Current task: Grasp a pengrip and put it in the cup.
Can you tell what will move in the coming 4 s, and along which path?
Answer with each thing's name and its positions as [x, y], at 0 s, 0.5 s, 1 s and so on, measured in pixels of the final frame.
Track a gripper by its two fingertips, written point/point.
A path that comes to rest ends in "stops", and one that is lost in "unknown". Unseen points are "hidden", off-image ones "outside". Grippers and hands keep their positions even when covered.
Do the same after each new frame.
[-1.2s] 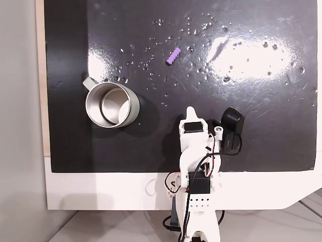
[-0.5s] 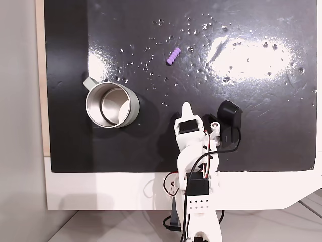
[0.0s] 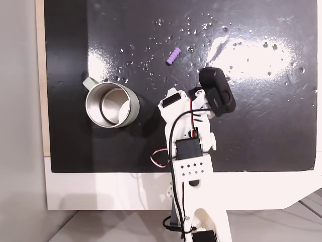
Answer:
gripper: [177, 94]/[177, 94] [179, 79]/[179, 79] [178, 67]/[177, 66] [179, 55]/[171, 47] [181, 59]/[176, 54] [181, 63]/[180, 63] [159, 72]/[159, 72] [128, 95]/[127, 94] [111, 99]/[111, 98]

